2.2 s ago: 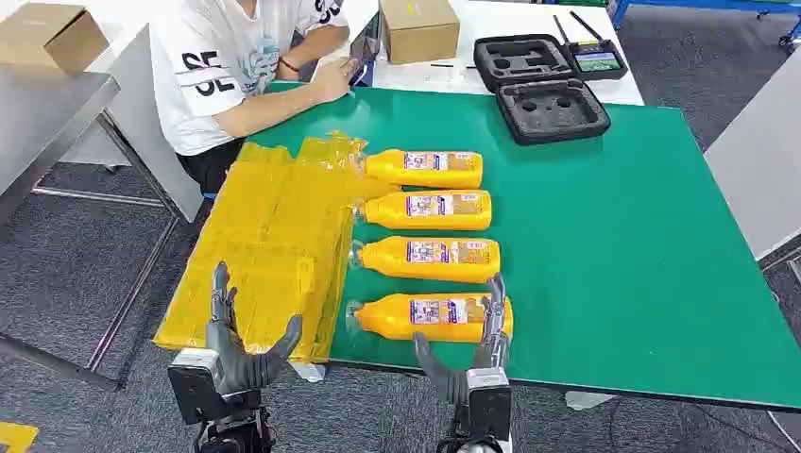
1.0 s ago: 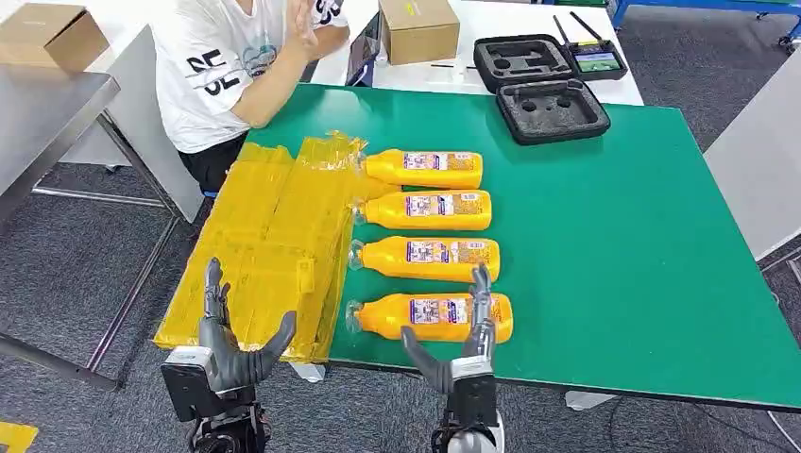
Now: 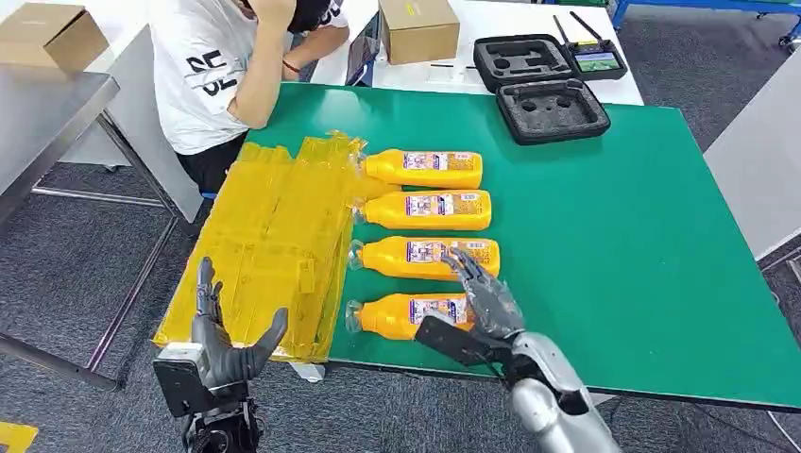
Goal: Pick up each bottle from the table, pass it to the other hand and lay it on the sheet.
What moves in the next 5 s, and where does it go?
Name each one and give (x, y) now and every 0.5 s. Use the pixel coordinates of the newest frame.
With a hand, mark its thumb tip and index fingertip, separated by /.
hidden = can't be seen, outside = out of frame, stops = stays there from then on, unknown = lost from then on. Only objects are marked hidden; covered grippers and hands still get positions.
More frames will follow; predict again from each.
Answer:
left robot hand: (282, 310)/(206, 260) (279, 307)/(204, 257) (275, 304)/(200, 257) (271, 306)/(196, 260) (267, 309)/(191, 265) (262, 312)/(185, 268) (260, 314)/(183, 271) (258, 316)/(181, 275) (253, 321)/(174, 280) (248, 324)/(169, 287) (247, 324)/(168, 287)
right robot hand: (429, 322)/(448, 252) (429, 319)/(441, 249) (430, 318)/(436, 252) (432, 322)/(429, 252) (428, 324)/(418, 254) (422, 321)/(413, 249) (427, 324)/(418, 254) (434, 330)/(424, 264) (439, 334)/(430, 270) (438, 337)/(430, 278) (440, 336)/(435, 284)

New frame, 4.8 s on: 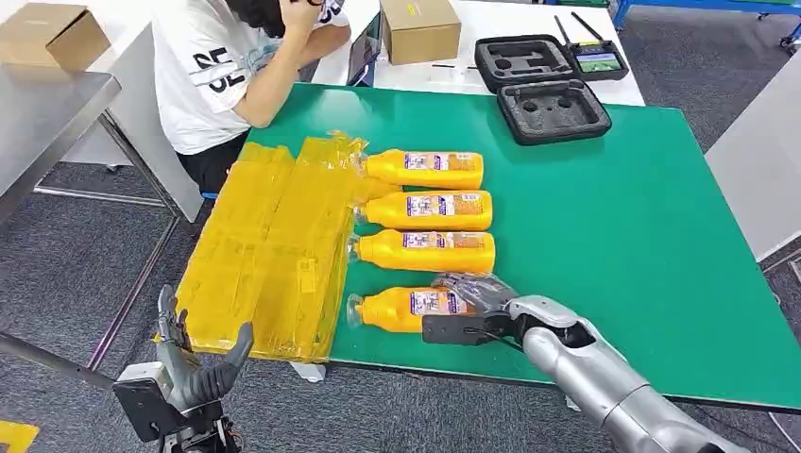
orange detergent bottle: (433, 310) (434, 315) (387, 281) (377, 245) (330, 272) (312, 287) (297, 306) (303, 325) (316, 326) (308, 323) (275, 307)
left robot hand: (247, 325)/(168, 288) (248, 323)/(169, 287) (250, 320)/(170, 281) (221, 317)/(130, 285) (313, 331)/(249, 266) (344, 338)/(286, 276) (323, 317)/(272, 254) (316, 318)/(286, 259) (336, 326)/(319, 275) (329, 313)/(311, 269) (294, 288)/(267, 252)
right robot hand: (438, 337)/(433, 282) (442, 336)/(436, 286) (409, 315)/(402, 256) (396, 290)/(401, 227) (350, 327)/(364, 260) (336, 351)/(345, 274) (321, 358)/(329, 293) (318, 371)/(330, 306) (320, 372)/(344, 309) (320, 347)/(350, 258) (365, 321)/(373, 231)

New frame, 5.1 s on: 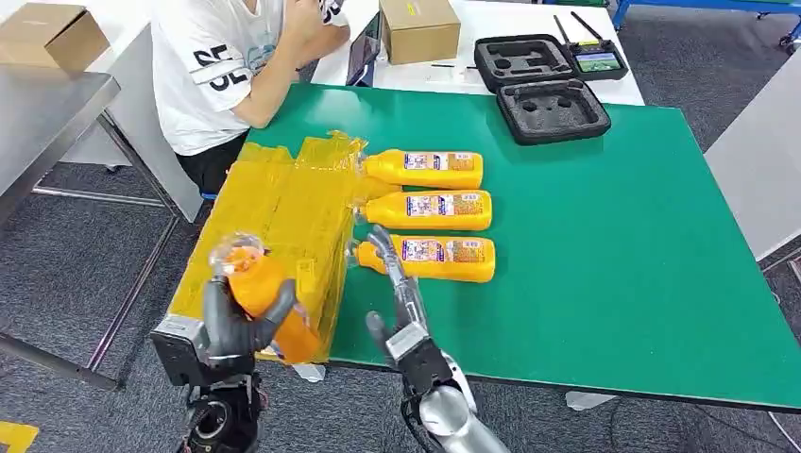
orange detergent bottle: (270, 304) (225, 218) (230, 241) (237, 259) (239, 269) (238, 274) stops
orange detergent bottle: (424, 257) (424, 257) (424, 257) (424, 257) (430, 264) (434, 314) (434, 325) stops
orange detergent bottle: (425, 209) (425, 209) (425, 209) (425, 209) (425, 209) (425, 209) (430, 215) (431, 244) (432, 272) stops
orange detergent bottle: (421, 169) (421, 169) (421, 169) (421, 169) (421, 169) (421, 169) (421, 169) (421, 169) (421, 169) (425, 179) (425, 220)
left robot hand: (289, 284)/(260, 249) (258, 218)/(213, 175) (268, 252)/(275, 203) (277, 277)/(291, 236) (283, 292)/(300, 254) (283, 300)/(301, 261) (289, 313)/(310, 254) (288, 284)/(288, 224) (268, 248)/(242, 192) (190, 237)/(142, 189) (161, 281)/(113, 247)
right robot hand: (372, 318)/(377, 228) (403, 318)/(408, 195) (390, 328)/(387, 193) (350, 324)/(378, 200) (325, 317)/(373, 204) (323, 310)/(370, 202) (316, 307)/(362, 199) (314, 305)/(364, 203) (318, 310)/(363, 210) (351, 328)/(362, 229) (424, 321)/(427, 252)
human hand on the left: (298, 2)/(313, 1) (298, 2)/(313, 1) (298, 2)/(313, 1) (354, 103)/(365, 116) (381, 218)/(386, 247) (378, 286)/(376, 310) (404, 219)/(408, 239) (409, 223)/(410, 243) (409, 226)/(404, 248) (410, 162)/(407, 180) (381, 213)/(376, 235)

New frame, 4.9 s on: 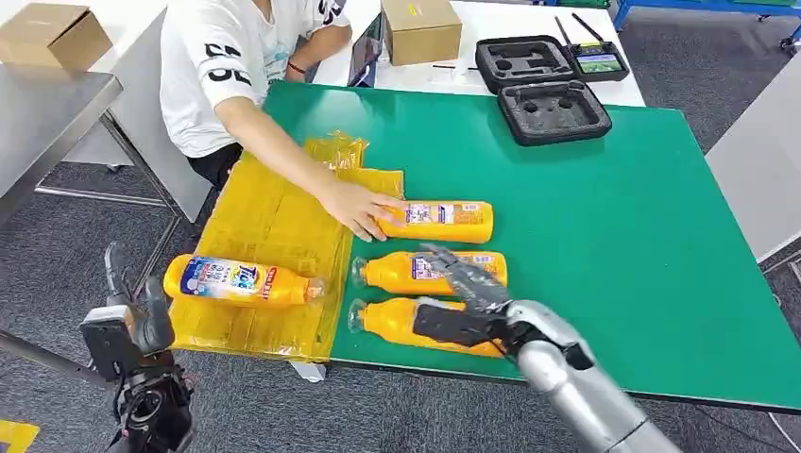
orange detergent bottle: (242, 282) (242, 268) (269, 177) (280, 145) stops
orange detergent bottle: (434, 325) (434, 325) (434, 325) (434, 325) (434, 325) (420, 319) (377, 286) (376, 261) (344, 268) (318, 293) (320, 293)
left robot hand: (154, 280)/(113, 247) (191, 282)/(116, 250) (206, 283)/(121, 247) (209, 291)/(126, 254) (211, 300)/(130, 263) (212, 302)/(131, 266) (213, 304)/(136, 268) (230, 309)/(170, 262) (296, 315)/(256, 262) (329, 327)/(297, 275) (331, 324)/(300, 274)
right robot hand: (419, 315)/(423, 247) (445, 341)/(445, 272) (446, 355)/(443, 293) (452, 356)/(449, 299) (456, 355)/(455, 298) (447, 350)/(445, 297) (411, 335)/(414, 271) (394, 321)/(414, 257) (358, 329)/(383, 268) (342, 354)/(358, 290) (341, 356)/(358, 294)
human hand on the left: (405, 205)/(400, 225) (283, 243)/(279, 274) (284, 168)/(279, 193) (297, 120)/(291, 139) (283, 45)/(291, 52) (275, 54)/(283, 61) stops

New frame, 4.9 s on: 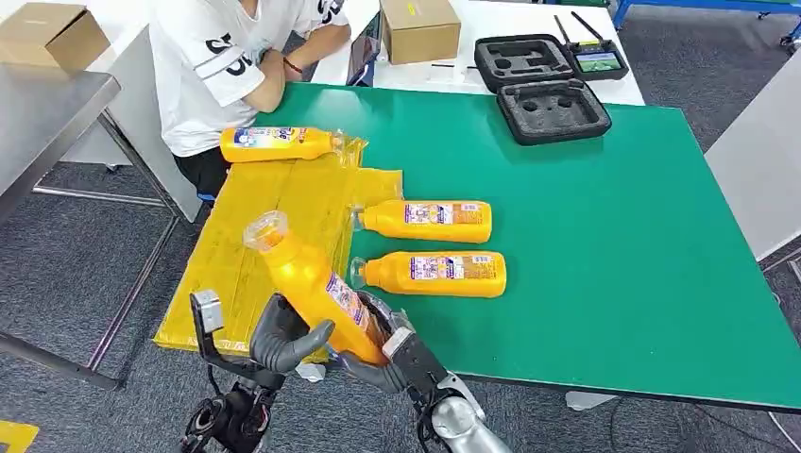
orange detergent bottle: (320, 293) (317, 296) (307, 293) (260, 265) (242, 246) (256, 243) (255, 246) (251, 253) (252, 270) (254, 278) (255, 279)
left robot hand: (330, 324)/(299, 274) (334, 322)/(303, 275) (328, 315)/(294, 267) (291, 283)/(253, 243) (268, 262)/(243, 225) (267, 260)/(267, 214) (262, 266)/(272, 218) (257, 277)/(273, 230) (261, 297)/(279, 248) (273, 307)/(289, 246) (277, 278)/(278, 224)
right robot hand: (342, 355)/(359, 293) (336, 358)/(355, 296) (330, 364)/(348, 294) (338, 345)/(357, 268) (366, 326)/(378, 233) (400, 319)/(398, 201) (373, 315)/(397, 195) (337, 312)/(389, 195) (328, 312)/(376, 201) (326, 303)/(374, 202) (326, 305)/(374, 207)
human hand on the left: (275, 53)/(283, 60) (275, 53)/(283, 60) (275, 53)/(283, 60) (275, 53)/(283, 60) (275, 53)/(282, 60) (273, 53)/(281, 60) (269, 43)/(276, 51) (266, 35)/(272, 42) (263, 39)/(271, 48) (244, 71)/(247, 83) (217, 183)/(202, 206)
human hand on the right: (272, 71)/(265, 85) (272, 71)/(265, 85) (272, 71)/(265, 85) (272, 71)/(265, 85) (271, 71)/(265, 85) (270, 71)/(264, 85) (266, 74)/(262, 89) (261, 74)/(258, 91) (256, 67)/(256, 84) (258, 74)/(261, 90) (271, 77)/(267, 91)

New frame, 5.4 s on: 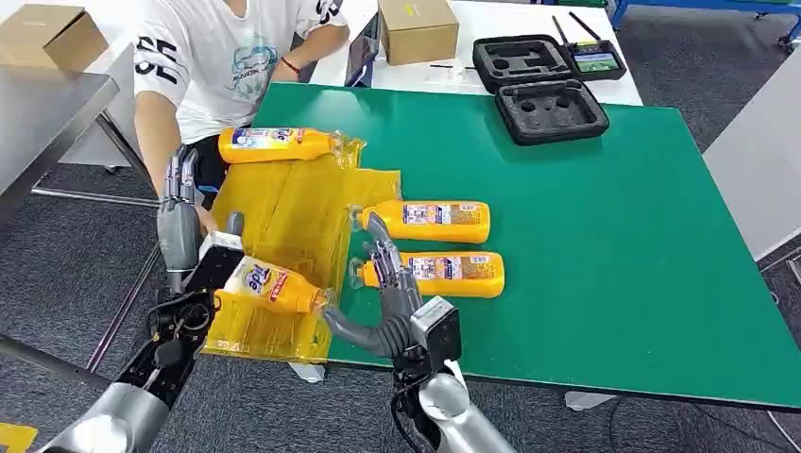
orange detergent bottle: (255, 280) (256, 238) (260, 181) stops
orange detergent bottle: (432, 273) (432, 273) (432, 273) (432, 273) (432, 271) (431, 262) (427, 269) (402, 248) (385, 228) (363, 238) (333, 257)
orange detergent bottle: (423, 220) (423, 220) (423, 220) (423, 220) (423, 219) (423, 217) (422, 220) (422, 220) (422, 220) (420, 234) (418, 256)
left robot hand: (237, 215)/(190, 149) (191, 228)/(123, 182) (168, 257)/(75, 233) (182, 259)/(90, 229) (196, 259)/(106, 224) (210, 251)/(127, 215) (218, 249)/(137, 214) (211, 257)/(128, 223) (239, 277)/(180, 232) (277, 291)/(238, 239) (305, 297)/(270, 248)
right robot hand: (325, 310)/(373, 215) (365, 299)/(397, 214) (432, 278)/(438, 215) (444, 291)/(448, 226) (456, 302)/(458, 236) (467, 303)/(462, 243) (464, 307)/(458, 253) (432, 299)/(438, 240) (406, 292)/(424, 231) (382, 304)/(403, 243) (353, 323)/(373, 261)
human hand on the left: (218, 229)/(204, 253) (221, 202)/(204, 225) (217, 155)/(212, 175) (246, 103)/(248, 115) (270, 62)/(278, 68) (270, 63)/(278, 69) (270, 63)/(278, 69) (270, 63)/(278, 69) (283, 44)/(292, 54) (315, 92)/(320, 108) (355, 194)/(352, 216)

